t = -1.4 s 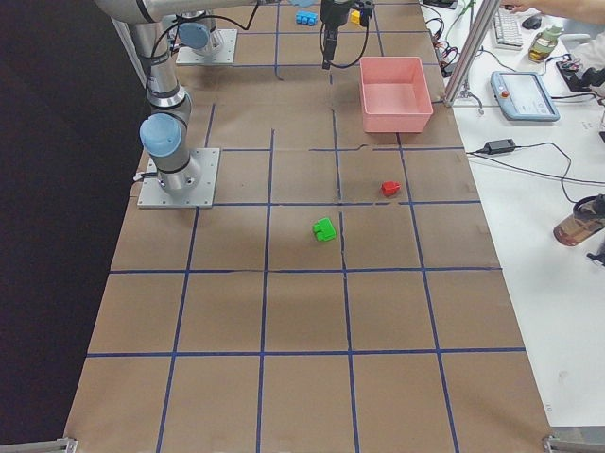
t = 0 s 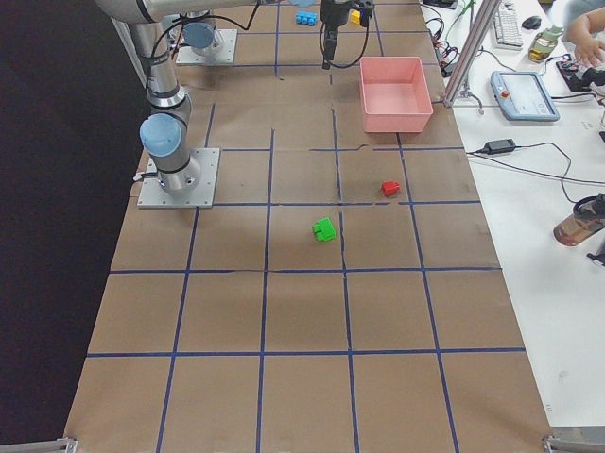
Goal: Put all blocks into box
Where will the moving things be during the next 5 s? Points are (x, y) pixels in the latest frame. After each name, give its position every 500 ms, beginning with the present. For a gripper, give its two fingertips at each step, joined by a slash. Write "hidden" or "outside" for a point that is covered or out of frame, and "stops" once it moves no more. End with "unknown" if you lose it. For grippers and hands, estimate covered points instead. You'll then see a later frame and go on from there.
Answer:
blue block: (306, 18) (306, 18) (306, 18) (306, 18) hidden (306, 18) (306, 18) (310, 15) (314, 11) (322, 11) (347, 23)
robot's left gripper: outside outside outside outside (317, 7)/(311, 15) (311, 13)/(304, 20) (309, 14)/(302, 22) (306, 17)/(301, 23) (308, 15)/(304, 20) (318, 8)/(315, 13) (341, 7)/(340, 12)
robot's right gripper: (327, 51)/(325, 69) (328, 51)/(326, 69) (330, 51)/(329, 69) (334, 68)/(336, 88) (331, 111)/(339, 135) (331, 160)/(342, 184) (332, 192)/(344, 215) (327, 208)/(338, 231) (319, 213)/(330, 236) (314, 218)/(325, 241) (315, 221)/(324, 242)

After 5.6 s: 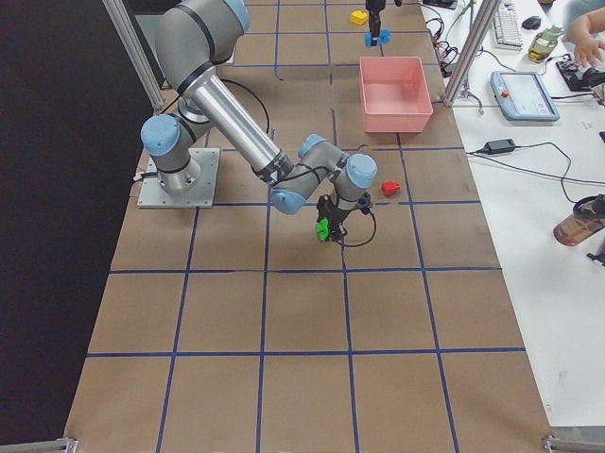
green block: (325, 229) (341, 198) (357, 166) (367, 127) (376, 88) (381, 95) (386, 105) (387, 107) (388, 107) hidden hidden
blue block: (377, 38) hidden hidden hidden (381, 83) stops
yellow block: (358, 17) (358, 17) (358, 17) hidden hidden hidden (358, 17) (358, 17) (358, 17) (369, 22) (381, 28)
robot's left gripper: (371, 37)/(373, 44) (382, 62)/(384, 69) (380, 50)/(385, 60) (376, 15)/(380, 25) (365, 4)/(362, 14) (363, 7)/(354, 16) (363, 14)/(353, 22) (362, 17)/(353, 24) (362, 17)/(356, 23) (364, 15)/(360, 21) (378, 26)/(377, 34)
robot's right gripper: (319, 223)/(326, 240) (337, 206)/(344, 223) (354, 155)/(360, 173) (366, 107)/(369, 122) (377, 77)/(378, 91) (387, 83)/(388, 96) (386, 85)/(387, 100) (389, 79)/(392, 97) (396, 92)/(401, 110) (399, 130)/(411, 150) (398, 164)/(411, 183)

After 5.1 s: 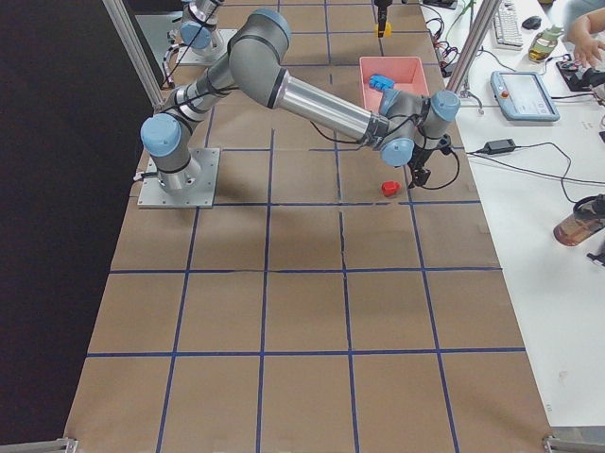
red block: (390, 188) (390, 188) (390, 188) (391, 177) (394, 140) (397, 103) (389, 94) (385, 91) (387, 93) hidden hidden
yellow block: (383, 29) (379, 53) (376, 77) (373, 94) stops
robot's left gripper: (381, 30)/(381, 38) (384, 48)/(386, 56) (383, 53)/(385, 63) (374, 36)/(376, 47) (347, 10)/(348, 22) outside outside stops
robot's right gripper: (397, 168)/(410, 187) (392, 176)/(401, 195) (388, 180)/(395, 195) (392, 182)/(396, 190) (403, 159)/(407, 166) (399, 103)/(401, 110) (388, 84)/(388, 90) (389, 87)/(389, 100) (389, 84)/(389, 100) (390, 82)/(395, 98) (390, 80)/(398, 96)

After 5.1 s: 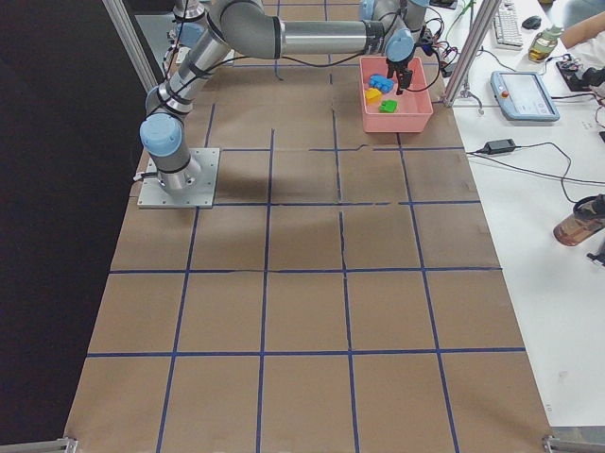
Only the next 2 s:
robot's right gripper: (390, 80)/(398, 95) (372, 81)/(379, 97) (338, 70)/(342, 88) (329, 58)/(330, 75) (325, 62)/(326, 79)

